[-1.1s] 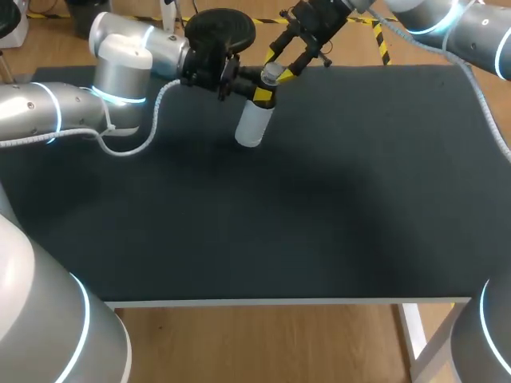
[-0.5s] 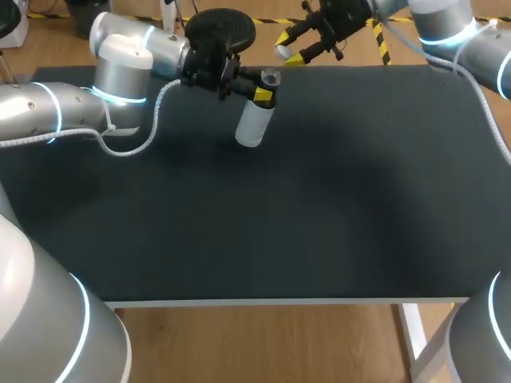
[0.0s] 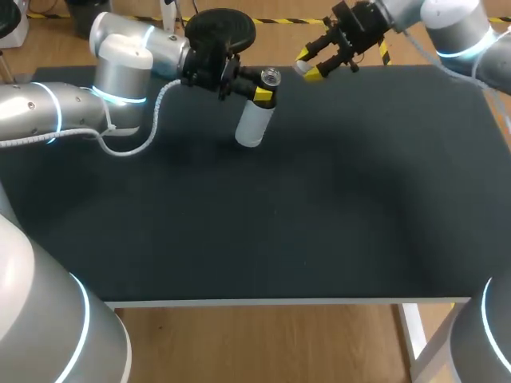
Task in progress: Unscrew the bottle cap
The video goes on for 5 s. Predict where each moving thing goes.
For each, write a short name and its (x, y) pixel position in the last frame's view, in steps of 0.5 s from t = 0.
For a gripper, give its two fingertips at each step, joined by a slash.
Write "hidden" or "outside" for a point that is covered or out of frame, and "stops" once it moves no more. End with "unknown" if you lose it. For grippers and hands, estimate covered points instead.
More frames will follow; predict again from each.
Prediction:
white bottle cap: (303, 68) (307, 91) (305, 114) (300, 124) stops
robot's left gripper: (275, 85)/(273, 94) (275, 85)/(273, 94) (275, 85)/(273, 94) (275, 85)/(273, 94) (275, 85)/(273, 94) (275, 85)/(273, 94) (275, 85)/(273, 94) (275, 83)/(272, 93) (268, 85)/(265, 96) (266, 87)/(263, 97) (263, 86)/(260, 96)
robot's right gripper: (301, 79)/(295, 67) (307, 100)/(303, 90) (303, 123)/(301, 112) (298, 133)/(298, 123) (295, 137)/(296, 124) (297, 133)/(300, 111) stops

